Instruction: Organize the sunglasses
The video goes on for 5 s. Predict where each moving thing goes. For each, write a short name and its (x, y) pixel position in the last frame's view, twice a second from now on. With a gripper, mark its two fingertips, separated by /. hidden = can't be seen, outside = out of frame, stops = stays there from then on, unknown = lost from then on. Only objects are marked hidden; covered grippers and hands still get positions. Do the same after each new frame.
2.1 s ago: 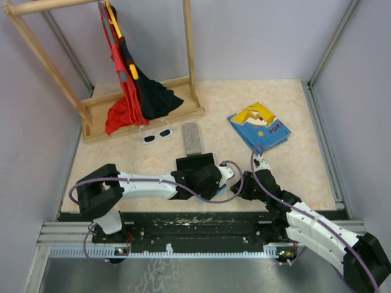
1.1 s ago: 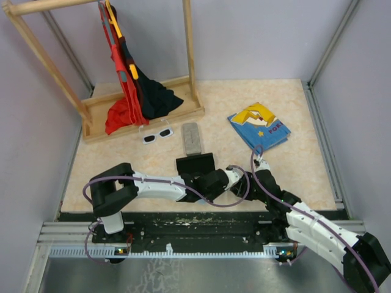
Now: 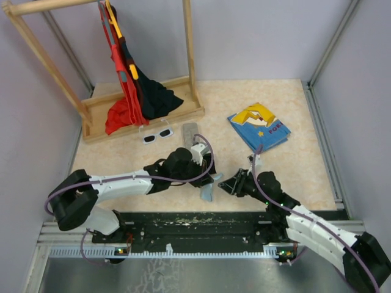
robot's right gripper: (219, 184)/(222, 184) (212, 187)/(216, 186) (211, 187)/(214, 187) (212, 187)/(213, 187) (212, 187)/(214, 187) (212, 189)/(214, 189) (212, 188)/(214, 188) (210, 191)/(213, 191) (209, 188)/(211, 187) (208, 190)/(208, 190) (212, 185)/(212, 185)

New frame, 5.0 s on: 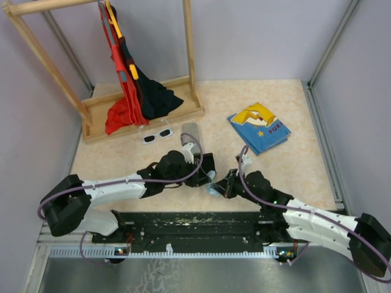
light blue cleaning cloth: (213, 186) (209, 192) (204, 193) (202, 190) (202, 190) (204, 190) stops
robot's left gripper: (209, 179)/(211, 180) (197, 184)/(203, 186) (192, 188)/(198, 189) (195, 193)/(199, 194) (198, 193)/(198, 193) (195, 191)/(195, 191) (194, 193)/(198, 195) (200, 199)/(204, 202) (201, 198)/(205, 200) (202, 198)/(205, 199) (205, 197)/(205, 197)
robot's right gripper: (212, 185)/(212, 185) (214, 194)/(214, 194) (203, 195)/(203, 195) (201, 191)/(201, 191) (201, 191)/(201, 191) (207, 193)/(207, 193) (211, 198)/(211, 198) (208, 196)/(208, 196) stops

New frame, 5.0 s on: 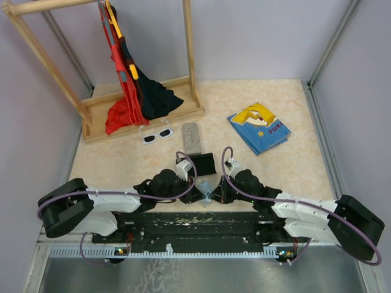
light blue cleaning cloth: (206, 191) (207, 191) (205, 186) (204, 190) (202, 196) (204, 191) (205, 187) (204, 186) (204, 187) (204, 190) (204, 171)
robot's left gripper: (205, 197)/(205, 197) (199, 191)/(199, 191) (195, 181)/(195, 181) (191, 191)/(191, 191) (191, 196)/(191, 196) (191, 190)/(191, 190) (193, 188)/(193, 188) (193, 176)/(193, 176) (186, 199)/(186, 199) (188, 200)/(188, 200) (194, 165)/(194, 165)
robot's right gripper: (209, 196)/(209, 196) (214, 193)/(214, 193) (217, 184)/(217, 184) (216, 191)/(216, 191) (214, 195)/(214, 195) (211, 186)/(212, 186) (214, 183)/(214, 183) (215, 177)/(215, 177) (219, 198)/(219, 198) (218, 197)/(218, 197) (215, 165)/(215, 165)

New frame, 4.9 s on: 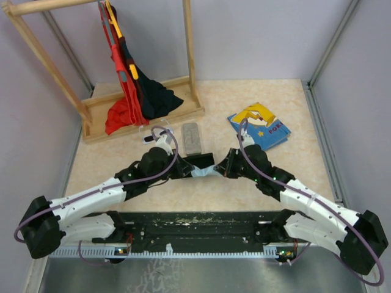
light blue cleaning cloth: (205, 172) (203, 178) (204, 191) (204, 195) (204, 197) (203, 198) (203, 199) (203, 197) (203, 194) (203, 191) (202, 190)
robot's left gripper: (193, 167)/(193, 167) (188, 183)/(188, 183) (189, 202)/(189, 202) (191, 206)/(191, 206) (189, 207)/(189, 207) (188, 205)/(188, 205) (189, 204)/(189, 204) (190, 203)/(190, 203) (190, 202)/(190, 202) (188, 194)/(188, 194) (185, 190)/(185, 190)
robot's right gripper: (215, 167)/(215, 167) (219, 183)/(219, 183) (218, 195)/(218, 195) (222, 203)/(222, 203) (222, 205)/(224, 205) (222, 204)/(224, 204) (216, 191)/(216, 191) (214, 192)/(214, 192) (213, 189)/(214, 189) (213, 181)/(213, 181) (208, 173)/(211, 172)

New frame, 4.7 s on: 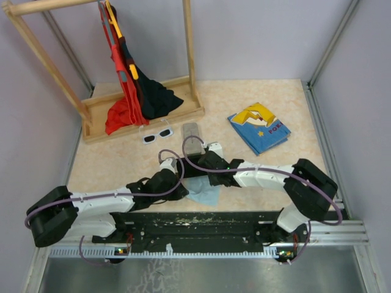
robot's left gripper: (188, 192)/(188, 192) (184, 193)/(184, 193) (185, 196)/(185, 196) (186, 196)/(186, 196) (187, 196)/(187, 196) (187, 196)/(187, 196) (187, 197)/(187, 197) (189, 199)/(189, 199) (188, 203)/(188, 203) (190, 196)/(190, 196) (191, 192)/(191, 192)
robot's right gripper: (213, 179)/(214, 179) (210, 173)/(214, 171) (218, 178)/(226, 175) (217, 194)/(226, 191) (208, 197)/(215, 196) (206, 204)/(213, 202) (207, 204)/(210, 203) (211, 205)/(212, 205) (213, 207)/(213, 207) (216, 204)/(217, 204) (218, 196)/(219, 196)

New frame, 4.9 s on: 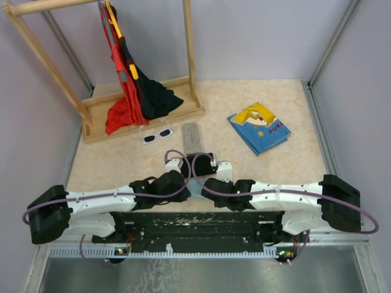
light blue cleaning cloth: (200, 187) (202, 185) (202, 184) (202, 183) (202, 189) (202, 198) (203, 194) (206, 186) stops
robot's left gripper: (190, 193)/(190, 193) (190, 189)/(190, 189) (189, 188)/(189, 188) (192, 181)/(192, 181) (195, 184)/(195, 184) (193, 196)/(193, 196) (190, 189)/(190, 189) (190, 177)/(190, 177) (193, 178)/(193, 178) (191, 186)/(191, 186) (193, 188)/(193, 188)
robot's right gripper: (218, 198)/(218, 198) (218, 191)/(218, 191) (217, 189)/(217, 189) (216, 185)/(217, 185) (211, 187)/(211, 187) (213, 198)/(214, 198) (217, 190)/(217, 190) (217, 177)/(217, 177) (219, 179)/(219, 178) (217, 185)/(217, 185) (219, 188)/(219, 188)

